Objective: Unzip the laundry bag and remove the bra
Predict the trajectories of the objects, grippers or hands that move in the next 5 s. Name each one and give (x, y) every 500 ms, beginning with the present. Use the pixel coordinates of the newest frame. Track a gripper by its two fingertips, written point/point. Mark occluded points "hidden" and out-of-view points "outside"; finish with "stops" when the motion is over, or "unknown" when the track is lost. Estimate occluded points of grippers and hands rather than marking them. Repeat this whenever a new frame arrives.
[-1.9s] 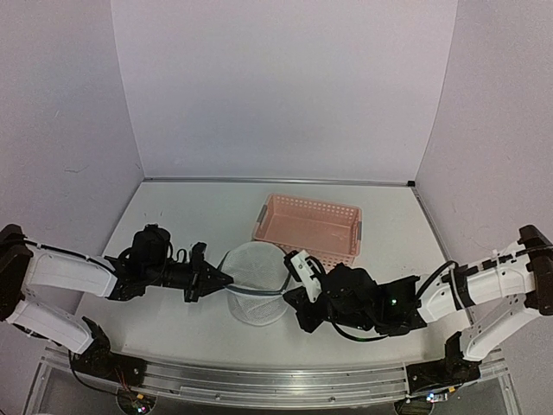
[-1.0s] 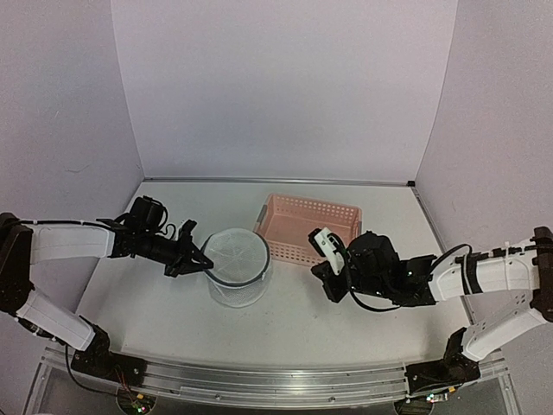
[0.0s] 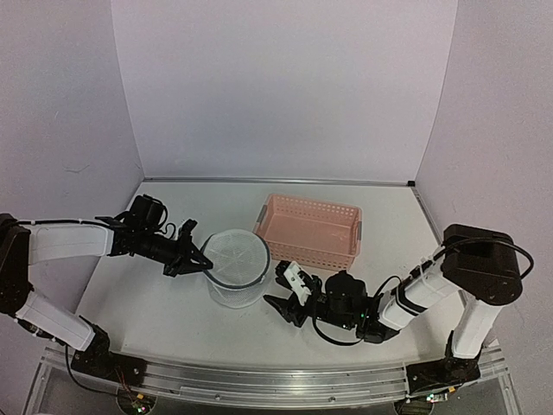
white mesh laundry bag: (238, 268) (237, 268) (236, 268) (236, 268) (237, 273) (239, 280) stops
robot's left gripper: (211, 266)/(211, 266) (211, 266)/(211, 266) (211, 266)/(211, 266) (211, 266)/(211, 266) (213, 268)/(214, 268) (215, 277)/(215, 276) (219, 273)/(219, 273) (219, 273)/(219, 273) (218, 274)/(219, 273) (218, 274)/(219, 274) (211, 277)/(221, 271)
robot's right gripper: (265, 296)/(277, 280) (258, 284)/(269, 272) (259, 283)/(266, 276) (262, 281)/(263, 280) (275, 284)/(276, 283) (300, 272)/(300, 272) (293, 293)/(301, 282) (279, 308)/(290, 294) (272, 298)/(281, 288) (274, 294)/(274, 293) (275, 295)/(276, 295)

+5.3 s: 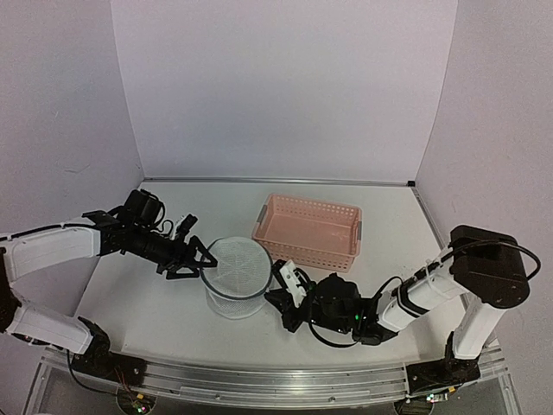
white mesh laundry bag: (237, 277) (226, 276) (224, 277) (227, 275) (238, 276) (251, 281) (254, 284) (256, 285) (265, 280) (272, 276) (272, 274)
robot's left gripper: (200, 273)/(216, 264) (194, 288)/(210, 272) (206, 295)/(215, 272) (217, 288)/(221, 272) (221, 281)/(221, 279) (235, 287)/(235, 286) (234, 288)/(235, 288) (234, 292)/(235, 291) (238, 275)/(242, 273) (220, 255)/(236, 249) (228, 273)/(243, 260)
robot's right gripper: (266, 295)/(266, 295) (243, 281)/(244, 281) (237, 290)/(237, 290) (237, 291)/(237, 291) (244, 301)/(244, 301) (276, 308)/(276, 308) (297, 285)/(297, 285) (295, 288)/(295, 288) (292, 303)/(293, 303) (287, 300)/(287, 300) (272, 295)/(272, 295)

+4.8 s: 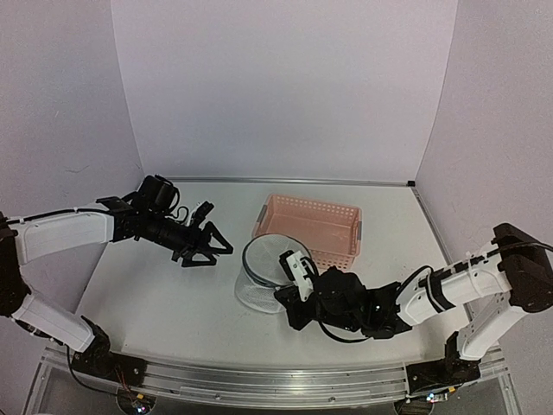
white mesh laundry bag: (272, 274) (272, 275) (273, 276) (271, 275) (268, 276) (268, 284) (271, 298) (274, 307) (274, 307) (274, 307) (272, 299)
robot's left gripper: (217, 262)/(232, 251) (237, 273)/(251, 258) (247, 273)/(256, 264) (252, 268)/(253, 267) (249, 268)/(250, 267) (237, 269)/(247, 261) (222, 264)/(237, 258) (238, 259)/(252, 257) (251, 273)/(260, 275) (258, 277)/(263, 278) (261, 271)/(261, 271)
robot's right gripper: (276, 295)/(276, 295) (272, 299)/(272, 299) (272, 302)/(272, 302) (276, 304)/(276, 303) (286, 299)/(286, 299) (279, 316)/(279, 315) (288, 337)/(288, 337) (298, 345)/(298, 345) (299, 345)/(299, 345) (299, 345)/(299, 345) (301, 343)/(302, 337)

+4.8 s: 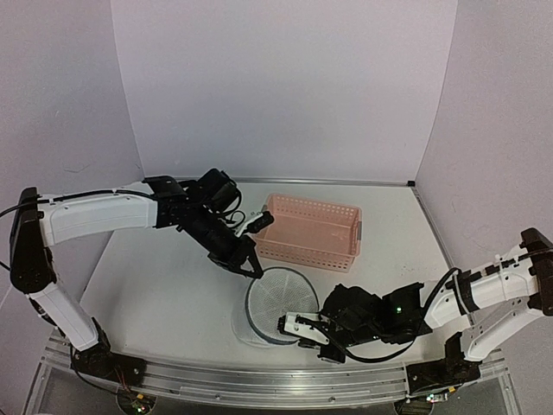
white mesh laundry bag: (275, 307) (265, 284) (247, 278) (234, 269) (232, 269) (232, 270) (232, 270) (232, 270) (232, 270) (232, 275) (247, 273)
orange bra with black straps: hidden hidden hidden hidden hidden hidden hidden hidden hidden (227, 271) (241, 274)
robot's left gripper: (261, 276)/(261, 276) (252, 257)/(252, 257) (227, 253)/(227, 253) (219, 243)/(219, 243) (219, 243)/(219, 242) (219, 242)/(219, 242) (219, 242)/(219, 242) (219, 242)/(219, 242) (219, 242)/(219, 242) (208, 242)/(226, 230) (190, 230)/(210, 219)
robot's right gripper: (300, 344)/(300, 344) (295, 326)/(302, 305) (282, 285)/(296, 262) (263, 274)/(275, 248) (251, 288)/(257, 267) (246, 281)/(251, 265) (249, 278)/(253, 267) (251, 274)/(254, 265) (252, 267)/(252, 266) (255, 258)/(256, 257) (275, 243)/(276, 243)

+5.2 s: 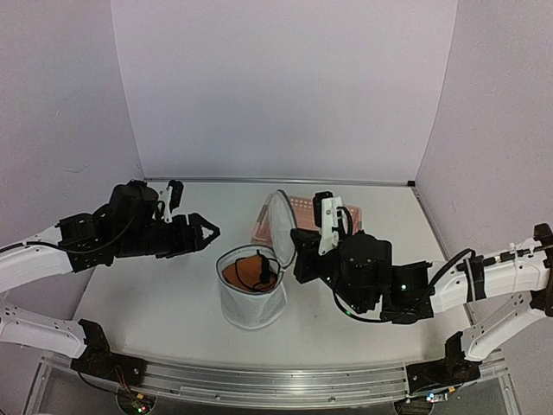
white mesh laundry bag: (257, 270) (269, 280) (271, 284) (273, 285) (275, 287) (279, 292) (282, 297) (282, 297) (282, 297) (282, 299) (283, 302)
orange bra with black straps: (250, 276) (264, 282) (267, 283) (267, 284) (264, 283) (261, 283) (262, 285) (263, 285) (263, 285) (263, 287) (266, 289)
robot's left gripper: (196, 239)/(218, 232) (216, 270)/(240, 267) (233, 256)/(256, 252) (245, 262)/(257, 262) (247, 259)/(248, 259) (239, 264)/(240, 264) (242, 267)/(243, 267) stops
robot's right gripper: (293, 233)/(294, 233) (309, 258)/(309, 258) (316, 267)/(317, 267) (323, 270)/(323, 270) (330, 276)/(330, 276) (340, 289)/(352, 293) (359, 281)/(382, 282) (311, 285)/(341, 270) (263, 282)/(293, 270) (245, 291)/(272, 280) (245, 291)/(259, 287)

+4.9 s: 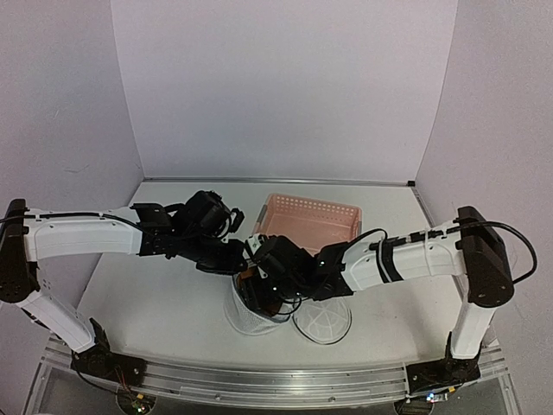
orange bra with black straps: (264, 290) (270, 285) (282, 274) (299, 240) (310, 196) (303, 199) (291, 222) (303, 211) (298, 228) stops
robot's left gripper: (245, 268)/(246, 268) (244, 267)/(245, 267) (239, 264)/(240, 264) (240, 266)/(240, 266) (240, 267)/(241, 267) (237, 269)/(238, 269) stops
robot's right gripper: (241, 294)/(264, 286) (257, 285)/(258, 285) (283, 275)/(284, 275) (301, 234)/(302, 234) (313, 190)/(314, 190) (301, 184)/(302, 184) (294, 221)/(295, 220) (303, 206)/(304, 205) (288, 235)/(296, 225) (286, 231)/(300, 214) (294, 214)/(311, 197)

